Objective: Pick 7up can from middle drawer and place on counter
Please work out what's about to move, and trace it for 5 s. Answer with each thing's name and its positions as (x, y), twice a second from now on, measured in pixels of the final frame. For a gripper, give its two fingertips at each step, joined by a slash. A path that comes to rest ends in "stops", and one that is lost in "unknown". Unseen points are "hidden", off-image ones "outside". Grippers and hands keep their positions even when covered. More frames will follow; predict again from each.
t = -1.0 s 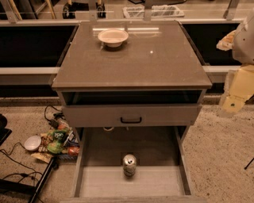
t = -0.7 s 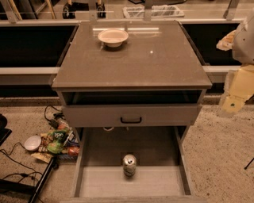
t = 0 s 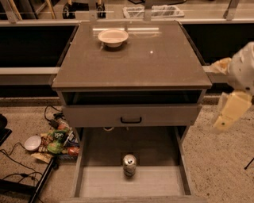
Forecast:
7up can: (129, 165) (129, 165) (129, 165) (129, 165) (129, 165) (129, 165) (129, 165) (129, 165) (129, 165) (133, 160) (146, 150)
robot gripper with yellow fingers: (210, 68)/(216, 130) (200, 84)/(200, 141) (190, 100)/(184, 152) (183, 111)/(172, 158) (181, 111)/(170, 157) (159, 124)/(152, 166) (144, 136)/(139, 175) (132, 147)/(128, 176) (124, 155)/(121, 172) (129, 150)/(125, 165) (142, 138)/(137, 153)

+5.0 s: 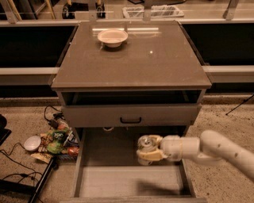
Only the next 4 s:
7up can: (146, 150) (160, 106) (158, 80) (147, 65) (136, 50) (135, 53) stops
robot gripper with yellow fingers: (142, 138)/(137, 153) (155, 92)/(151, 107) (152, 67)/(148, 80) (141, 53)/(137, 63) (129, 38)/(126, 46) (129, 42)/(125, 50) (129, 41)/(123, 51) (136, 38)/(122, 54) (149, 33)/(122, 55)

